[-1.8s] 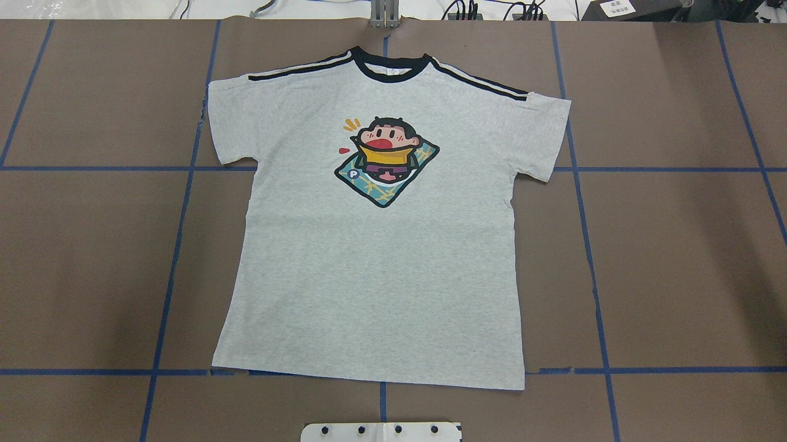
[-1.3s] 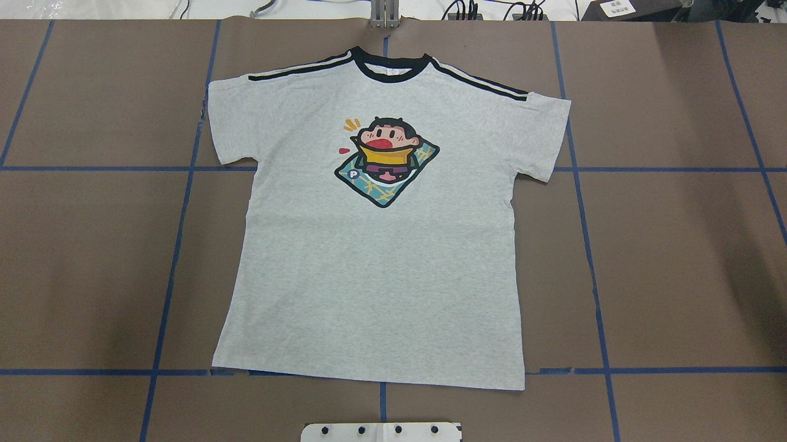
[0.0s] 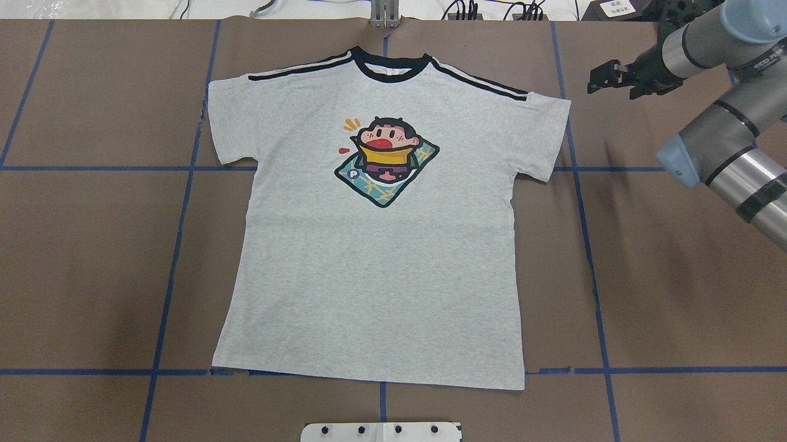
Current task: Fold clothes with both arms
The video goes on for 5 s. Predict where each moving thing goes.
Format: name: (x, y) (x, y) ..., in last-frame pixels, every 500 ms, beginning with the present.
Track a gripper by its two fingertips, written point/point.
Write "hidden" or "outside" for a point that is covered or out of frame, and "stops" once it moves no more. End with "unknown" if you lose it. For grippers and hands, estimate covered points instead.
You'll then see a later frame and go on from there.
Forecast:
robot's right gripper: (588, 90)/(627, 95) (566, 94)/(604, 98) (550, 99)/(587, 105) (548, 93)/(582, 99) (552, 94)/(577, 98) (562, 96)/(565, 96) (533, 89)/(534, 89) (471, 89)/(471, 89) (458, 84)/(459, 84) (465, 81)/(465, 81) (454, 66)/(481, 75)

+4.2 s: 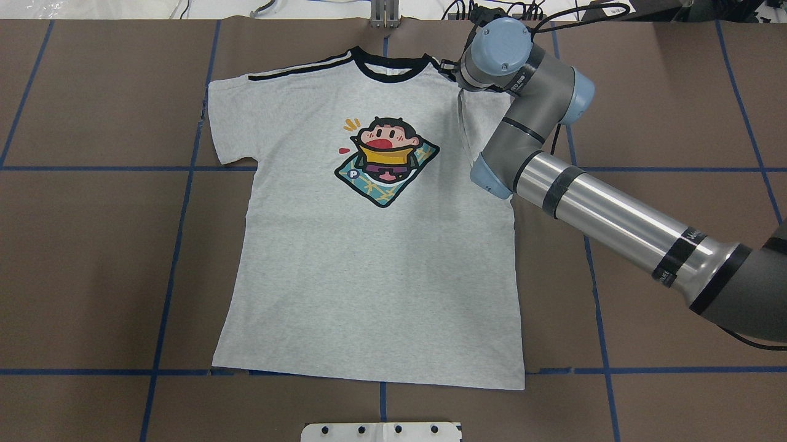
robot's left gripper: outside outside outside outside/(24, 130) (131, 114)/(166, 116) (185, 101)/(218, 101) (200, 93)/(227, 93) (206, 92)/(227, 92) (211, 91)/(225, 91) (233, 77)/(234, 77) (278, 77)/(279, 76)
robot's right gripper: (461, 83)/(462, 83) (458, 77)/(472, 82) (457, 63)/(494, 75) (485, 86)/(527, 102) (509, 101)/(552, 117) (531, 117)/(574, 132) (531, 122)/(574, 137) (532, 122)/(575, 136) (533, 122)/(577, 136) (537, 125)/(581, 139) (538, 127)/(582, 141)

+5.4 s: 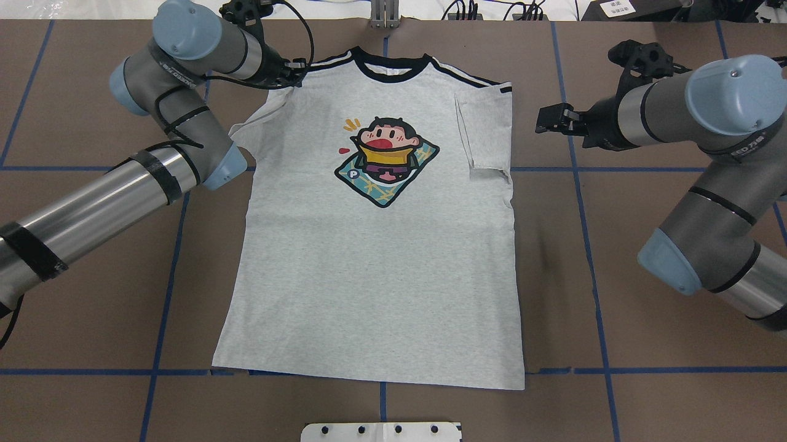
robot's left gripper: (299, 85)/(300, 84) (306, 87)/(308, 87) (309, 81)/(310, 81) (305, 75)/(325, 70) (282, 109)/(317, 99) (239, 162)/(274, 153) (239, 176)/(275, 166) (245, 182)/(281, 172) stops
robot's right gripper: (538, 128)/(581, 141) (537, 129)/(580, 142) (536, 128)/(579, 142) (534, 128)/(578, 142) (525, 156)/(569, 170) (506, 229)/(549, 252) (513, 335)/(555, 365) (518, 377)/(557, 409) (507, 379)/(546, 411) (504, 374)/(541, 406) (495, 369)/(531, 400)

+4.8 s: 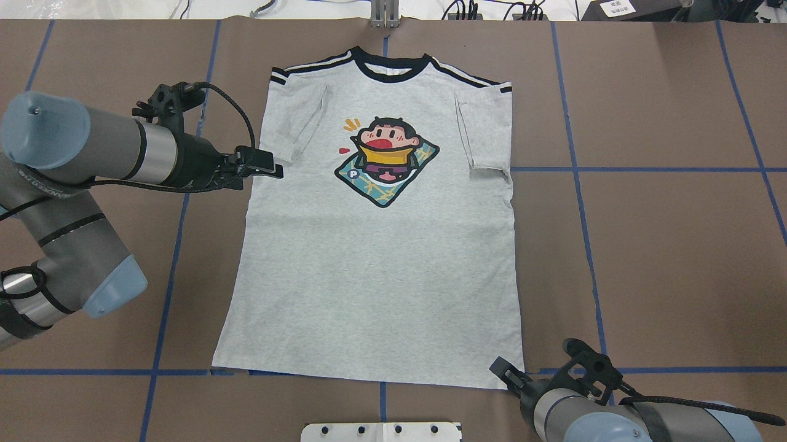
robot's left gripper: (245, 184)/(282, 173) (240, 186)/(277, 176) (238, 188)/(275, 177) (236, 202)/(272, 188) (239, 271)/(278, 254) (230, 337)/(270, 319) (217, 353)/(259, 335) (216, 367)/(257, 348) (213, 368)/(249, 352) (217, 368)/(241, 356) (215, 369)/(238, 358)
robot's right gripper: (500, 370)/(537, 402) (495, 366)/(528, 396) (515, 369)/(518, 372) (514, 369)/(515, 370) (521, 368)/(522, 369) (529, 365)/(530, 366) (530, 362)/(531, 363) (530, 361)/(531, 362) stops

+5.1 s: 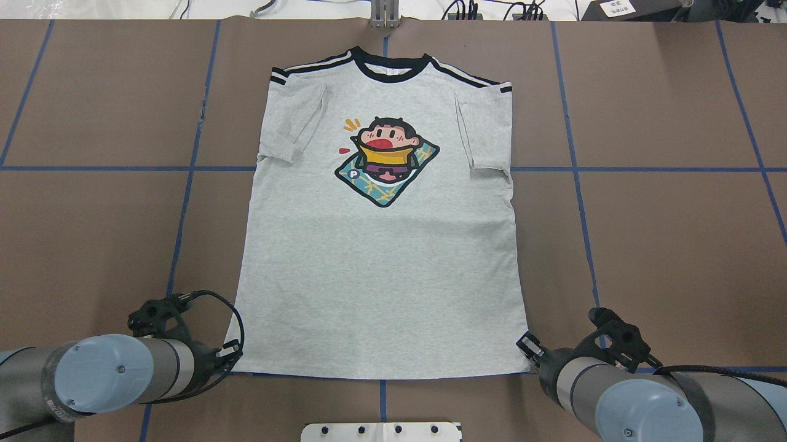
grey cartoon-print T-shirt: (381, 223) (383, 227) (386, 240) (388, 256) (388, 250) (387, 230) (387, 211) (385, 197) (383, 188) (381, 180) (380, 174)
robot's left gripper: (219, 367)/(234, 360) (234, 373)/(234, 373) (237, 399)/(238, 398) (239, 414)/(240, 414) (231, 415)/(232, 415) (231, 395)/(232, 395) (239, 287)/(240, 287) (232, 208)/(233, 207) (241, 159)/(242, 159) (233, 128)/(234, 127) (235, 122)/(236, 122)
robot's right gripper: (530, 355)/(531, 356) (530, 355)/(531, 356) (544, 369)/(545, 370) (552, 391)/(553, 392) (551, 405)/(552, 406) (555, 367)/(556, 368) (548, 265)/(549, 266) (543, 181)/(544, 182) (532, 130)/(533, 131) (519, 110)/(520, 111) (511, 109)/(512, 110)

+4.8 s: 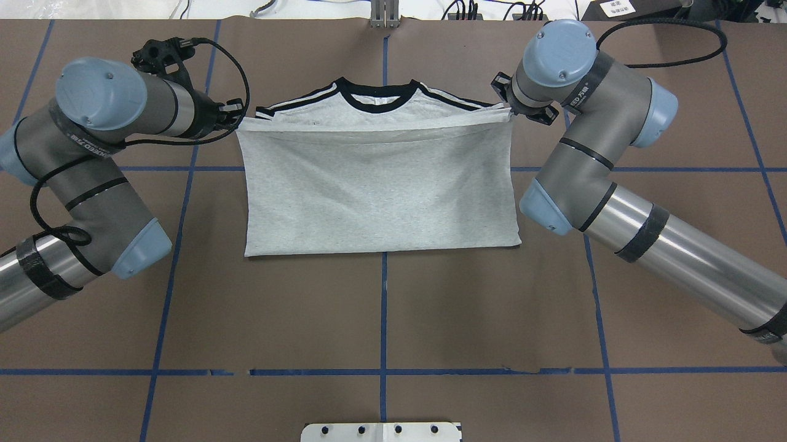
grey cartoon-print T-shirt: (380, 174) (380, 174) (380, 174) (380, 174) (380, 174) (380, 174) (380, 174) (380, 174) (380, 174) (380, 174) (391, 192)
robot's left gripper: (234, 124)/(235, 124) (237, 121)/(237, 121) (234, 118)/(241, 116) (222, 112)/(243, 105) (221, 108)/(242, 101) (226, 109)/(247, 101) (225, 106)/(245, 99) (224, 105)/(244, 97) (221, 102)/(242, 94) (214, 105)/(235, 97) (215, 104)/(237, 96)
robot's right gripper: (514, 109)/(515, 110) (509, 109)/(510, 110) (502, 103)/(509, 108) (496, 104)/(510, 114) (511, 170)/(531, 186) (511, 216)/(533, 236) (506, 228)/(528, 248) (506, 231)/(527, 249) (508, 234)/(518, 243) (509, 233)/(509, 234) (513, 249)/(513, 250)

